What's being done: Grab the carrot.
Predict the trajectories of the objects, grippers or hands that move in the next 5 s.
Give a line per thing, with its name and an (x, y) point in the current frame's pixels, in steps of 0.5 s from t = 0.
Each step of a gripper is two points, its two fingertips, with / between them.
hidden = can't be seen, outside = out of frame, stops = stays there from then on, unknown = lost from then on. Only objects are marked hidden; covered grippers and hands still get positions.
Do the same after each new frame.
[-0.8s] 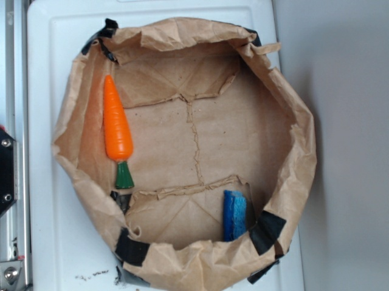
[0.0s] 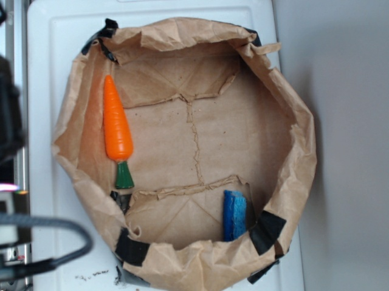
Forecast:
black robot gripper: outside (157, 188)/(117, 127) (201, 178)/(165, 119) (206, 177)/(171, 118) (203, 176)/(169, 119) (188, 178)/(154, 123) (171, 187)/(137, 132) (192, 182)/(160, 131) (181, 181)/(148, 130) (162, 190)/(128, 138) (162, 188)/(128, 135)

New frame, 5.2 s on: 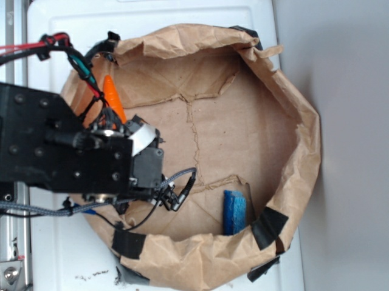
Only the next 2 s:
orange toy carrot: (119, 132) (118, 132) (118, 132) (144, 130) (150, 129)
black robot gripper: (162, 187)/(128, 135) (157, 177)/(123, 125) (157, 170)/(122, 116) (173, 162)/(141, 116) (175, 159)/(147, 116)

